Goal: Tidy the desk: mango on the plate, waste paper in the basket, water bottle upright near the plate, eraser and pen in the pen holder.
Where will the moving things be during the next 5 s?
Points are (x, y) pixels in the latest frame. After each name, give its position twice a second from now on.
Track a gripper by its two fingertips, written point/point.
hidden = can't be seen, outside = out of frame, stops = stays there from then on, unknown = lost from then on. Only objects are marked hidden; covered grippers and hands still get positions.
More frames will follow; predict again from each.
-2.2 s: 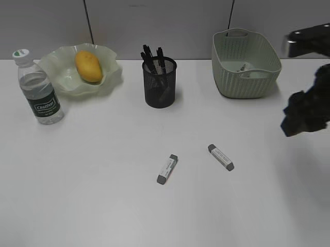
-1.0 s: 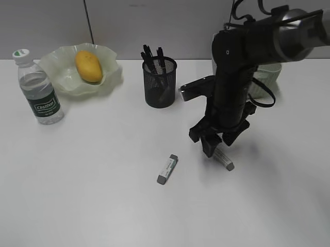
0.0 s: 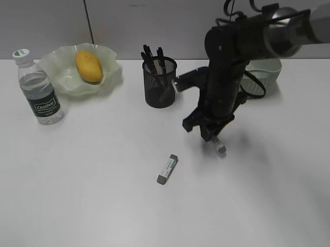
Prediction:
grey and white eraser: (214, 142) (190, 83) (167, 42) (160, 75) (159, 89) stops
robot's right gripper: (205, 138)/(211, 134) (174, 41)/(181, 39) (161, 33)/(168, 31) (154, 56)/(163, 54) (161, 69)/(177, 64) (207, 75)/(226, 70) (290, 86)/(318, 83) outside outside stops

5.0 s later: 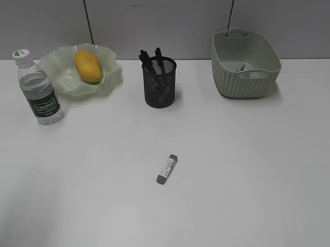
grey and white eraser: (167, 169) (167, 169) (167, 169) (167, 169) (167, 169) (167, 169) (167, 124) (167, 77) (161, 62) (158, 64) (160, 80)
robot's left gripper: outside (39, 116)/(63, 124) (129, 124)/(151, 132) (156, 149)/(177, 159) (158, 154)/(178, 163) (160, 157)/(177, 165) (163, 157)/(169, 160) (172, 61)/(179, 64) (164, 30)/(171, 32) (160, 49)/(168, 51) (150, 34)/(168, 39)

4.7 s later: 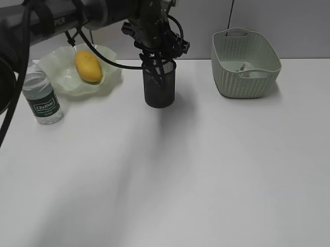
grey and white eraser: (158, 70) (162, 87) (163, 92) stops
robot's left gripper: (155, 50)/(170, 55) (138, 23)/(158, 29) (108, 21)/(129, 26) (11, 69)/(35, 72) outside outside stops

